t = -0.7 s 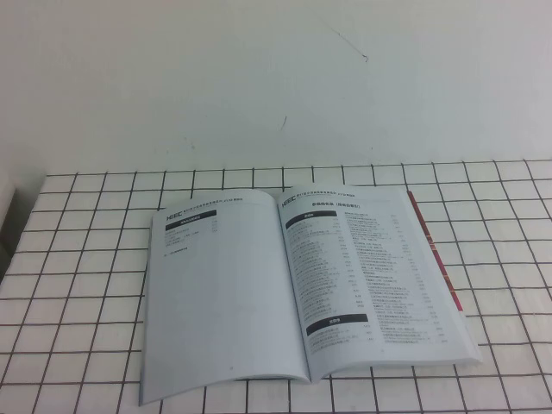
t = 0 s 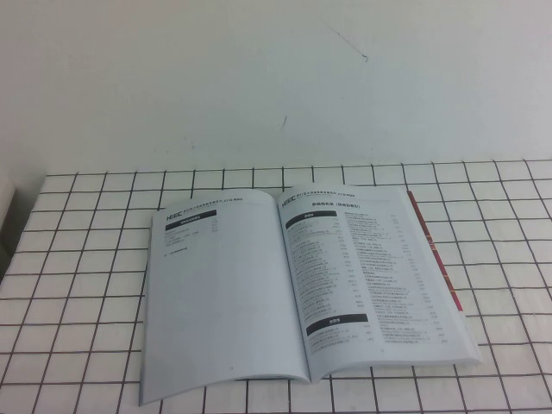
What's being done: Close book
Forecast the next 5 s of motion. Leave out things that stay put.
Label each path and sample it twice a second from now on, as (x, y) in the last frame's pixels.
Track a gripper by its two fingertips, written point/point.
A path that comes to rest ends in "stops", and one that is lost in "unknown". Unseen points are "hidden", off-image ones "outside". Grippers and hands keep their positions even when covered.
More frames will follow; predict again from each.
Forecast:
paperback catalogue book: (301, 287) (301, 287) (301, 287) (301, 287) (301, 287) (301, 287) (301, 287) (319, 284) (348, 278) (378, 273) (381, 276)
left gripper: outside outside outside outside outside (81, 311)/(81, 294) (116, 311)/(116, 297) (179, 297)/(180, 285) (245, 274)/(247, 261) (312, 250)/(314, 238) (290, 195)/(295, 179)
right gripper: outside outside outside outside outside outside (446, 311)/(443, 289) (443, 314)/(440, 294) (438, 319)/(433, 302) (432, 323)/(427, 311) (477, 270)/(473, 241)

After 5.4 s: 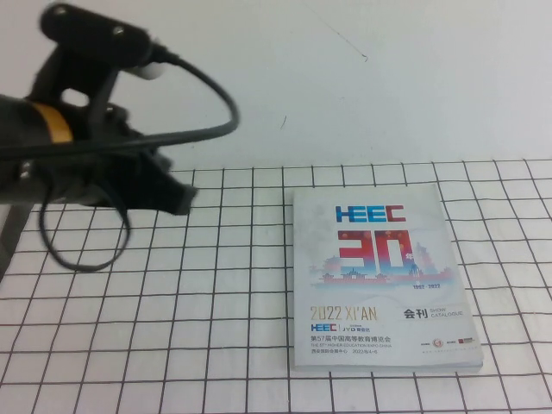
left gripper: (186, 210)/(196, 191) (9, 340)/(7, 321) (9, 350)/(6, 334) (9, 361)/(6, 347) (9, 371)/(5, 361) outside outside outside outside outside outside

